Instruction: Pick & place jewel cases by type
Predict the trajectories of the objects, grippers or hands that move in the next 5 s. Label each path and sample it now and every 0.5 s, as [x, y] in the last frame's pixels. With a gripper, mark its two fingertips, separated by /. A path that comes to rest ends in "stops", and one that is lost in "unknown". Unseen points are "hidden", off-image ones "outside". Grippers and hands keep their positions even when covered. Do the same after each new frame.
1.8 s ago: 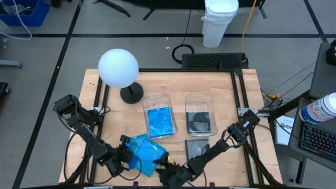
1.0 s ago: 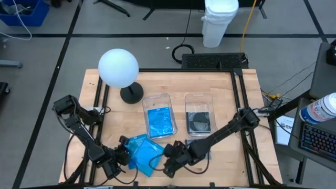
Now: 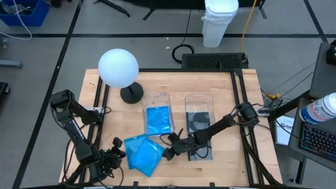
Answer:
blue plastic disc case: [146, 157] [146, 157] [146, 157] [146, 157] [146, 160] [146, 163] [147, 164] [147, 164] [147, 164] [149, 162] [150, 162]
robot's left gripper: [127, 154]/[126, 155] [127, 156]/[126, 157] [129, 160]/[128, 161] [131, 160]/[131, 161] [134, 159]/[133, 160] [135, 159]/[134, 160] [127, 170]/[126, 172] [131, 184]/[131, 184] [138, 176]/[138, 177] [140, 174]/[140, 175] [137, 172]/[137, 173]
robot's right gripper: [165, 153]/[170, 150] [164, 149]/[169, 145] [163, 146]/[168, 142] [162, 147]/[166, 143] [160, 150]/[164, 146] [159, 156]/[162, 152] [160, 152]/[163, 149] [161, 155]/[165, 151] [162, 159]/[165, 154] [157, 164]/[159, 160] [156, 162]/[156, 162]

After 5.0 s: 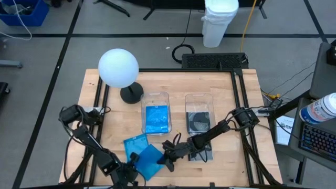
blue plastic disc case: [150, 162] [150, 165] [154, 161] [155, 157] [156, 154] [156, 152] [156, 150] [156, 151] [155, 154] [154, 157] [155, 159]
robot's left gripper: [137, 172]/[137, 173] [122, 175]/[122, 176] [129, 159]/[129, 161] [145, 146]/[144, 158] [147, 146]/[144, 160] [151, 139]/[150, 152] [151, 145]/[151, 149] [151, 145]/[151, 147] [152, 146]/[151, 147] [147, 154]/[147, 155] [147, 159]/[147, 160]
robot's right gripper: [156, 162]/[156, 162] [159, 164]/[159, 164] [164, 161]/[164, 160] [164, 156]/[164, 155] [168, 152]/[168, 151] [165, 152]/[165, 151] [164, 150]/[164, 150] [166, 149]/[166, 143] [173, 154]/[175, 143] [182, 159]/[185, 149] [178, 162]/[178, 152]

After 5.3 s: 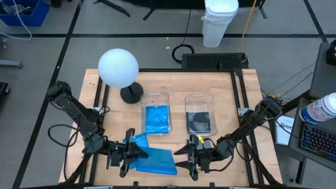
blue plastic disc case: [156, 161] [160, 160] [163, 157] [163, 157] [161, 157] [160, 152] [159, 147] [158, 141] [156, 136] [154, 138] [153, 141]
robot's left gripper: [150, 157]/[149, 158] [153, 156]/[153, 157] [154, 153]/[154, 155] [155, 154]/[154, 157] [153, 155]/[152, 159] [149, 151]/[148, 160] [147, 146]/[146, 156] [146, 143]/[146, 151] [150, 140]/[149, 147] [151, 139]/[151, 144] [150, 145]/[150, 146]
robot's right gripper: [174, 164]/[174, 155] [171, 163]/[170, 154] [170, 159]/[169, 153] [169, 156]/[169, 154] [169, 154]/[169, 153] [169, 146]/[169, 145] [170, 140]/[171, 139] [168, 139]/[168, 138] [164, 137]/[164, 136] [161, 138]/[161, 137] [161, 139]/[161, 138]

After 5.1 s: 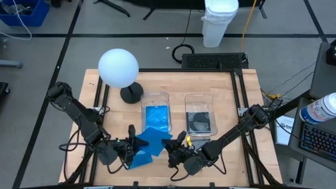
blue plastic disc case: [153, 141] [137, 156] [121, 170] [108, 183] [110, 184] [108, 185] [117, 184] [124, 184] [131, 182] [135, 181] [138, 180]
robot's left gripper: [150, 145]/[149, 146] [144, 148]/[144, 149] [115, 170]/[115, 171] outside [102, 188]/outside outside outside [117, 183]/[117, 184] [124, 181]/[123, 181] [128, 177]/[128, 177] [134, 173]/[133, 174]
robot's right gripper: [161, 139]/[161, 138] [160, 143]/[162, 138] [164, 158]/[167, 150] [158, 176]/[158, 168] [149, 163]/[148, 155] [154, 174]/[153, 166] [154, 173]/[153, 165] [159, 182]/[158, 176] [157, 181]/[156, 176] [161, 188]/[159, 181] [156, 177]/[155, 172]

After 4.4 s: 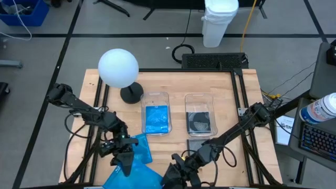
blue plastic disc case: [134, 182] [137, 181] [139, 179] [139, 172] [142, 156] [144, 146] [144, 143] [143, 146] [140, 156] [137, 167] [138, 169]
robot's left gripper: [128, 177]/[127, 177] [133, 173]/[133, 174] [137, 172]/[135, 173] [129, 163]/[120, 169] [138, 146]/[131, 156] [135, 143]/[134, 153] [142, 144]/[141, 150] [144, 144]/[144, 145] [136, 157]/[136, 158] [130, 176]/[130, 176] [138, 171]/[138, 171]
robot's right gripper: outside/[161, 184] [156, 178]/[155, 172] [155, 171]/[155, 170] [156, 167]/[156, 166] [158, 150]/[158, 149] [161, 143]/[161, 142] [158, 141]/[158, 140] [157, 144]/[157, 143] [157, 156]/[157, 152] [156, 174]/[156, 168] [154, 173]/[154, 167]

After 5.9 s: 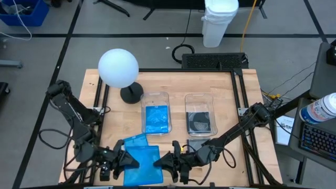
blue plastic disc case: [143, 165] [143, 160] [147, 119] [150, 102] [153, 108] [156, 113] [152, 119] stops
robot's left gripper: [140, 167]/[140, 169] [129, 160]/[128, 166] [122, 169]/[120, 172] [121, 164]/[121, 165] [116, 168]/[115, 169] [114, 169]/[113, 170] [114, 169]/[113, 171] [113, 171]/[112, 172] [113, 172]/[112, 173] [117, 169]/[116, 171] [137, 151]/[137, 153]
robot's right gripper: [153, 166]/[153, 165] [153, 159]/[153, 158] [152, 128]/[153, 127] [157, 95]/[157, 94] [156, 108]/[156, 108] [158, 110]/[158, 110] [154, 114]/[155, 113] [153, 118]/[156, 115] [155, 116]/[160, 110] [163, 134]/[164, 131] [160, 142]/[160, 142]

